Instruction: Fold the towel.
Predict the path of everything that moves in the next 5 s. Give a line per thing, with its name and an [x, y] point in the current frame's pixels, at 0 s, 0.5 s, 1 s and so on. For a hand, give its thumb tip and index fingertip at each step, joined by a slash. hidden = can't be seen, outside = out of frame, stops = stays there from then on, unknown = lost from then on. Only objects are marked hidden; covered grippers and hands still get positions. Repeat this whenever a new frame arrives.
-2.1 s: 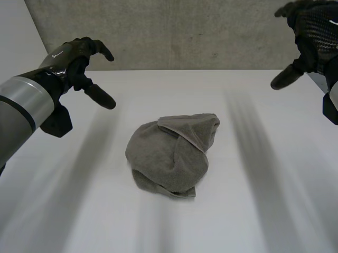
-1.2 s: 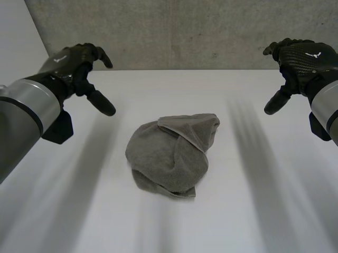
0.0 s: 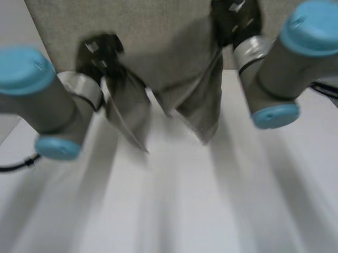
gray towel: [169, 84] [153, 148] [123, 148] [121, 164] [121, 164] [121, 164] [140, 160] [164, 155] [179, 151] stops
left hand: [118, 74]/[122, 55] [121, 131]/[129, 118] [96, 104]/[103, 83] [96, 140]/[99, 104] [72, 179]/[82, 140] [74, 182]/[84, 142] [90, 188]/[102, 148] [109, 196]/[123, 154] [125, 199]/[139, 164] [132, 184]/[138, 160] [133, 172]/[138, 154]
right hand: [221, 42]/[214, 24] [208, 161]/[191, 139] [167, 208]/[140, 170] [191, 181]/[162, 136] [169, 193]/[147, 165] [170, 188]/[150, 164] [205, 176]/[189, 156] [248, 162]/[237, 146] [274, 153]/[266, 140] [275, 154]/[268, 141] [275, 156]/[267, 143]

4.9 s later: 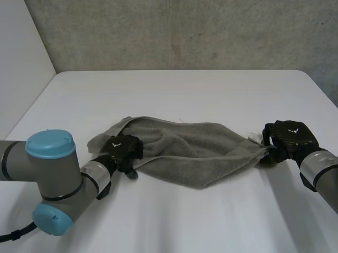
gray towel: [180, 151] [179, 147] [172, 101] [164, 132] [140, 45] [161, 132] [167, 131] [173, 130] stops
left hand: [135, 176]/[140, 157] [124, 158]/[129, 144] [91, 69]/[100, 57] [89, 86]/[93, 72] outside [101, 132]/[106, 119] [101, 136]/[105, 123] [101, 141]/[104, 126] stops
right hand: [275, 157]/[267, 143] [275, 155]/[267, 142] outside [288, 84]/[273, 69] [270, 2]/[261, 0] [232, 149]/[221, 135] [252, 145]/[242, 131] [272, 141]/[264, 128] [279, 142]/[270, 128] [272, 154]/[258, 140] [271, 149]/[259, 133]

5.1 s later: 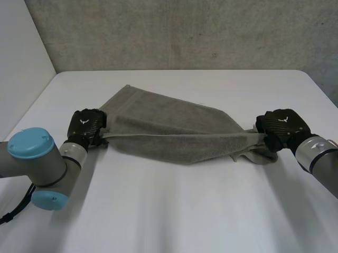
gray towel: [175, 130] [177, 117] [175, 113] [162, 114] [151, 61] [163, 89] [176, 118] [186, 139] [183, 132] [178, 132] [179, 133]
left hand: [100, 143]/[105, 128] [79, 108]/[83, 92] [60, 62]/[67, 46] [73, 71]/[79, 58] [67, 69]/[72, 57] [80, 87]/[87, 75] [93, 106]/[101, 93] [105, 119]/[113, 105] [108, 110]/[117, 92] [104, 102]/[118, 70] [102, 109]/[116, 77]
right hand: [271, 147]/[260, 131] [288, 113]/[277, 97] [298, 68]/[285, 52] [272, 70]/[257, 53] [252, 53]/[239, 36] [262, 81]/[249, 64] [272, 108]/[260, 93] [277, 128]/[266, 113] [266, 113]/[258, 93] [268, 107]/[259, 70] [265, 128]/[252, 89]

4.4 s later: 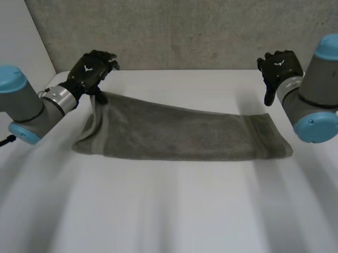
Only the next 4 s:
left hand: [105, 101]/[118, 69] [103, 107]/[116, 76] [101, 114]/[114, 83] [98, 120]/[111, 90] [95, 124]/[107, 97] [91, 129]/[103, 104] [88, 129]/[98, 101] [84, 134]/[90, 106] [90, 145]/[94, 116]
right hand: [268, 103]/[260, 66] [265, 124]/[253, 85] [262, 144]/[247, 105] [261, 156]/[243, 116] [261, 157]/[244, 116] [261, 158]/[245, 116] [259, 167]/[242, 124] [259, 170]/[242, 127] [257, 172]/[240, 129]

